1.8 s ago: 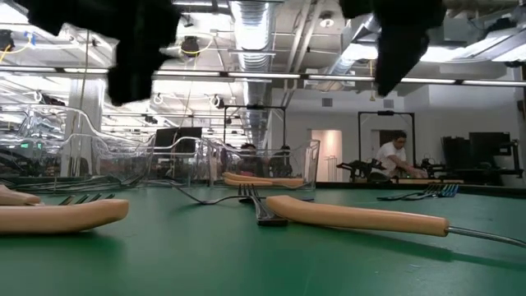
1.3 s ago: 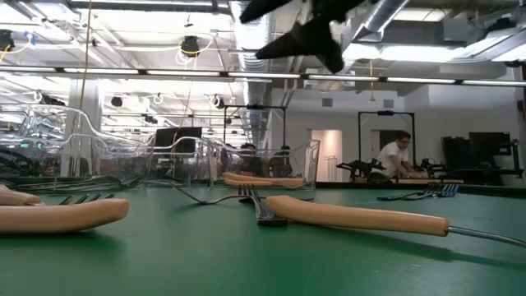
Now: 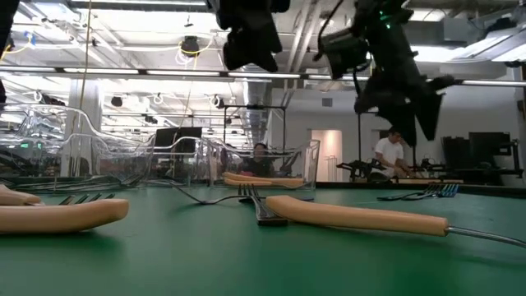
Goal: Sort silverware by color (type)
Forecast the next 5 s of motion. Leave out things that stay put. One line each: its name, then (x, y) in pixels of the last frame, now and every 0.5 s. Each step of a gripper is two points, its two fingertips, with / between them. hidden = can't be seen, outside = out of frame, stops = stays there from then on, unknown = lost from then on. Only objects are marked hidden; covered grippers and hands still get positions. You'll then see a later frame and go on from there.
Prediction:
silver metal fork: (408, 194) (404, 194) (399, 194) (403, 194) (403, 194) (406, 194) (384, 183) (309, 128) (237, 54) (183, 24) (109, 19)
metal fork with bluish tines: (432, 194) (432, 194) (432, 194) (432, 194) (436, 194) (443, 194) stops
robot's left gripper: (274, 66)/(277, 50) outside outside outside outside outside outside outside outside outside outside
robot's right gripper: (416, 146)/(434, 138) (379, 196)/(410, 197) (354, 186)/(381, 193) (382, 176)/(410, 179) (396, 189)/(425, 191) (404, 202)/(419, 203) (403, 199)/(405, 199) (307, 140)/(308, 140) (231, 52)/(231, 52) (189, 16)/(190, 16) outside

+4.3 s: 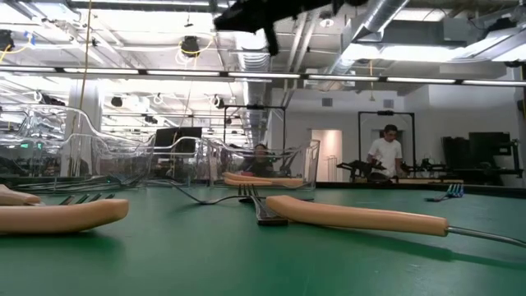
silver metal fork: (216, 27) (134, 20) (90, 24) (94, 57) (91, 83) (86, 108) (85, 131) (89, 153) (94, 174) (95, 183) (95, 183)
robot's right gripper: (213, 26)/(213, 26) outside (103, 7)/(104, 7) (103, 48)/(103, 48) (88, 83)/(88, 83) (83, 100)/(84, 101) (83, 107)/(90, 115) (92, 60)/(104, 80) (196, 6)/(204, 18) outside outside

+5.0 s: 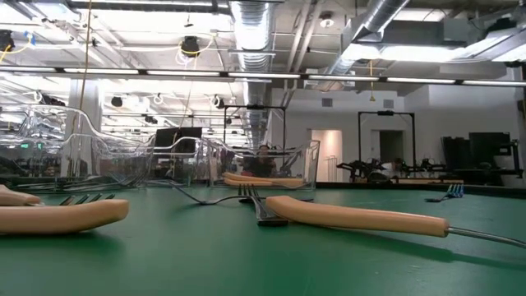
robot's right gripper: outside outside/(386, 4) (362, 23)/(361, 42) (350, 26)/(349, 46) (336, 33)/(335, 57) outside/(300, 20) (295, 18)/(299, 43) (301, 125)/(318, 138) (323, 112)/(339, 124) (357, 96)/(369, 114) (361, 80)/(372, 103)

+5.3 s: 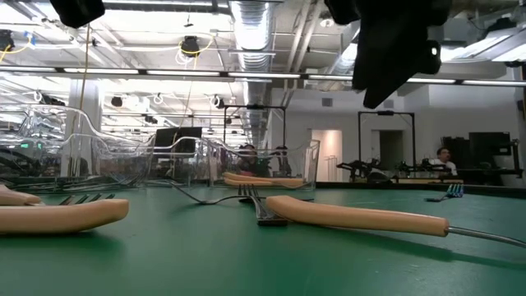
silver metal fork: (241, 197) (241, 197) (241, 197) (241, 197) (241, 197) (241, 197) (241, 197) (243, 197) (253, 197) (263, 197) (256, 195)
robot's left gripper: outside outside outside outside outside outside outside (129, 3)/outside (127, 7)/outside (127, 7)/outside (132, 2)/outside
robot's right gripper: (352, 91)/(365, 109) (328, 97)/(345, 112) (323, 90)/(340, 108) (330, 75)/(341, 97) (327, 99)/(336, 115) (340, 134)/(340, 135) (291, 122)/(286, 128) (281, 184)/(271, 180) (293, 219)/(287, 213) (295, 217)/(295, 216) (281, 201)/(281, 201)

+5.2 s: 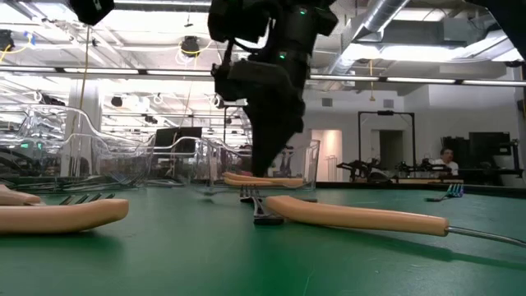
silver metal fork: (251, 193) (251, 194) (251, 195) (248, 187) (236, 146) (188, 104) (164, 77) (174, 67) (175, 95) (173, 130) (171, 153)
utensil with tan handle: (393, 221) (402, 220) (410, 219) (417, 218) stops
robot's right gripper: (259, 179)/(259, 179) (226, 148)/(230, 150) (228, 206)/(239, 202) (245, 205)/(246, 205) (214, 149)/(214, 149) (174, 100)/(175, 100) (149, 67)/(149, 67) (169, 54)/(169, 54) (163, 91)/(163, 91) (170, 119)/(171, 119) (169, 121)/(179, 124)

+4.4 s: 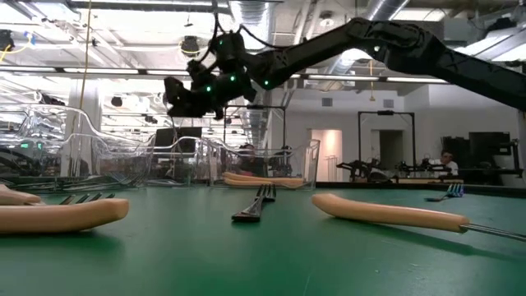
silver metal fork: (173, 125) (171, 148) (169, 171) (168, 180) stops
robot's right gripper: (168, 112)/(168, 112) (170, 122)/(177, 124) (196, 32)/(206, 39) outside outside outside (392, 6)/(390, 20) (386, 109)/(380, 114) (381, 167)/(382, 168) (384, 157)/(398, 159) (420, 164)/(442, 161)

